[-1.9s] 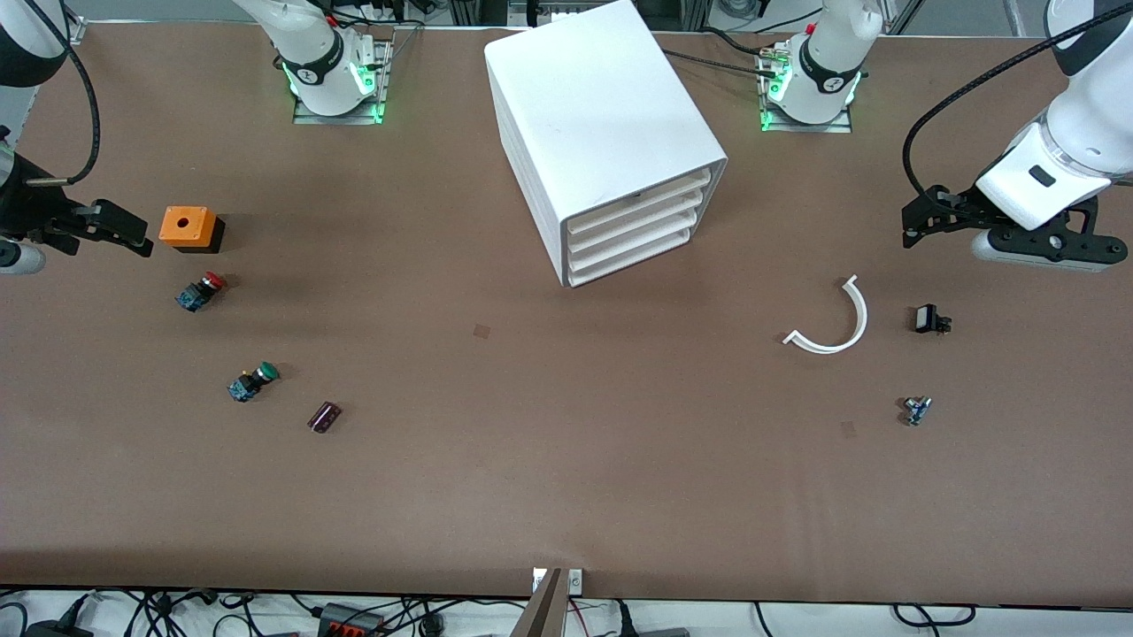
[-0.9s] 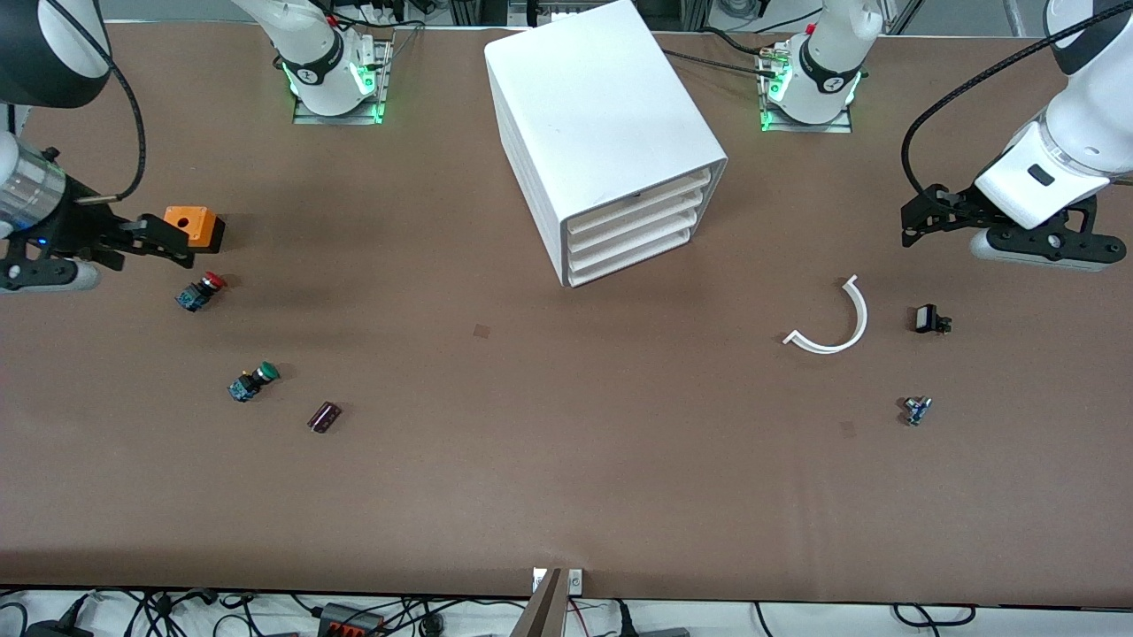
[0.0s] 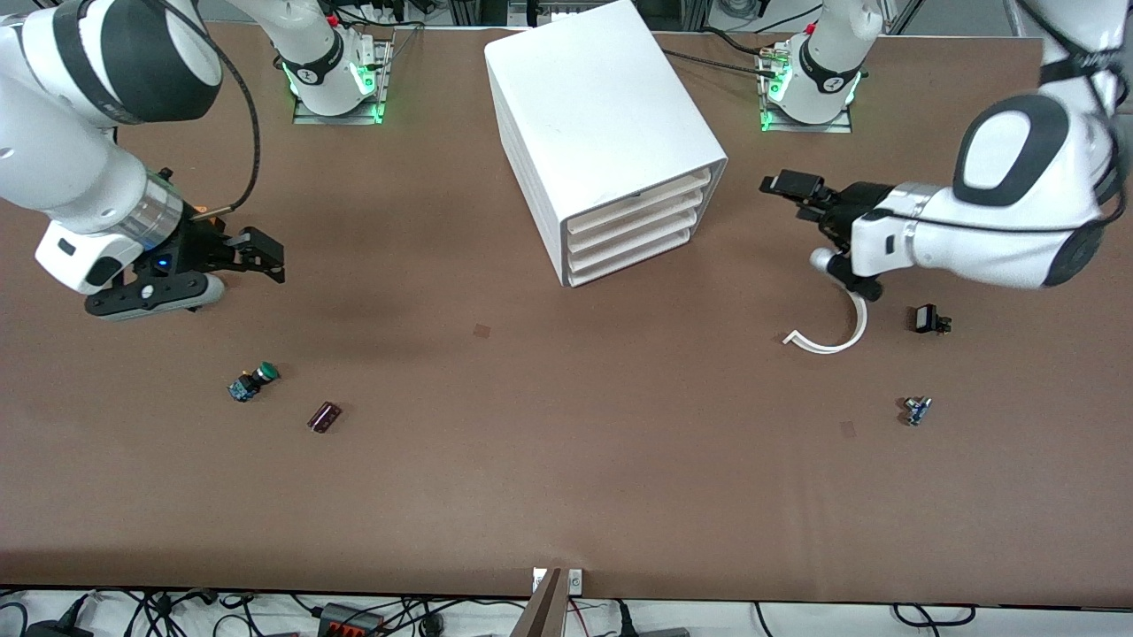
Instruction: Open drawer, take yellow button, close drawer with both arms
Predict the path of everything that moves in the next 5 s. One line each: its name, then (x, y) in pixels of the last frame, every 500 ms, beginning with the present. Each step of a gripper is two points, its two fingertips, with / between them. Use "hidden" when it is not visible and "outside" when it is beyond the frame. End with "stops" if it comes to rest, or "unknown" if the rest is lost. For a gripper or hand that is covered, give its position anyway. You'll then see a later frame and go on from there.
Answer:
white drawer: (637, 188) (637, 188) (637, 188) (637, 188) (637, 188) (641, 196) (653, 220) (658, 231) stops
yellow push button: hidden hidden hidden hidden hidden (637, 196) (653, 223) (660, 235) stops
robot's left gripper: (763, 184)/(797, 210) (689, 235)/(705, 259) (676, 208)/(687, 234) (664, 191)/(669, 219) (654, 186)/(655, 195) (659, 194)/(659, 198) (684, 241)/(684, 244) (698, 252)/(702, 276) (756, 244)/(779, 270) (787, 232)/(840, 245) (833, 237)/(898, 247)
robot's right gripper: (214, 291)/(278, 278) (268, 301)/(330, 283) (318, 312)/(376, 291) (352, 317)/(410, 296) (353, 317)/(411, 297) (377, 315)/(436, 295) (393, 319)/(452, 298) (428, 317)/(488, 295) (491, 293)/(553, 270) (572, 272)/(633, 254) (619, 267)/(676, 252)

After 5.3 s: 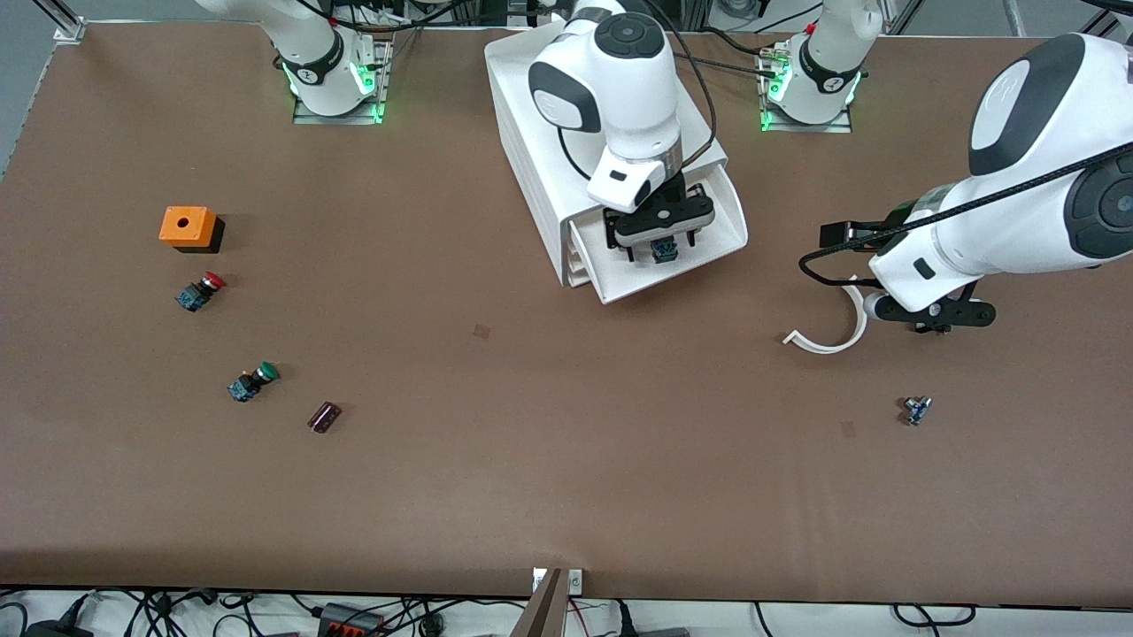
white drawer: (659, 232) (659, 232) (659, 232) (659, 232) (659, 232) (659, 232) (658, 230) (650, 215) (643, 200) (641, 196) (639, 191)
yellow push button: (660, 235) (660, 235) (660, 235) (644, 240) (604, 253) hidden (384, 320) (383, 329) (382, 338) stops
robot's left gripper: (829, 241)/(894, 245) (828, 241)/(894, 245) (828, 241)/(894, 245) (828, 241)/(894, 245) (821, 258)/(886, 257) (752, 309)/(810, 298) (680, 321)/(730, 302) (646, 292)/(695, 275) (624, 265)/(673, 251) (613, 244)/(662, 231) (609, 231)/(657, 219)
robot's right gripper: (632, 259)/(688, 245) (644, 253)/(689, 241) (653, 256)/(677, 249) (645, 254)/(669, 248) (542, 277)/(569, 275) (442, 330)/(467, 328) (369, 343)/(392, 339) (350, 358)/(371, 354) (373, 354)/(393, 349) (360, 361)/(397, 353) (291, 346)/(347, 337)

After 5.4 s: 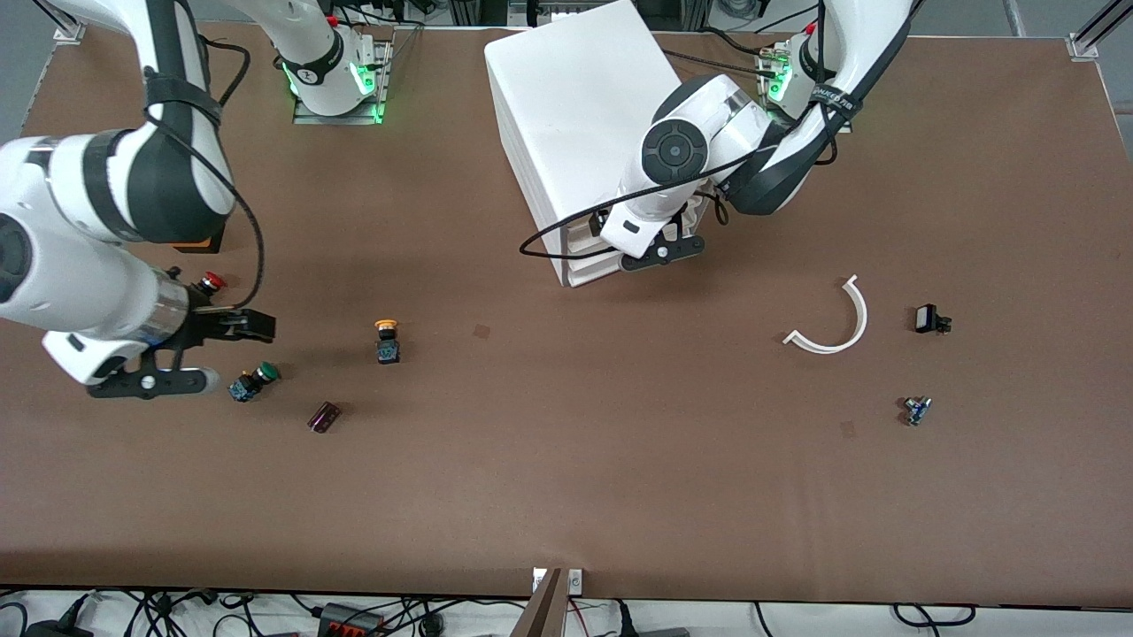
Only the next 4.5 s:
robot's left gripper: (607, 229)/(656, 216) (607, 229)/(656, 216) (641, 230)/(695, 214) (751, 257)/(816, 252) (866, 269)/(935, 281) (933, 242)/(1008, 250) (912, 236)/(984, 246) stops
robot's right gripper: (201, 338)/(265, 336) (134, 325)/(200, 329) (63, 314)/(129, 322) (61, 296)/(130, 303) (73, 257)/(140, 264) (75, 248)/(143, 254) (77, 242)/(145, 247) stops

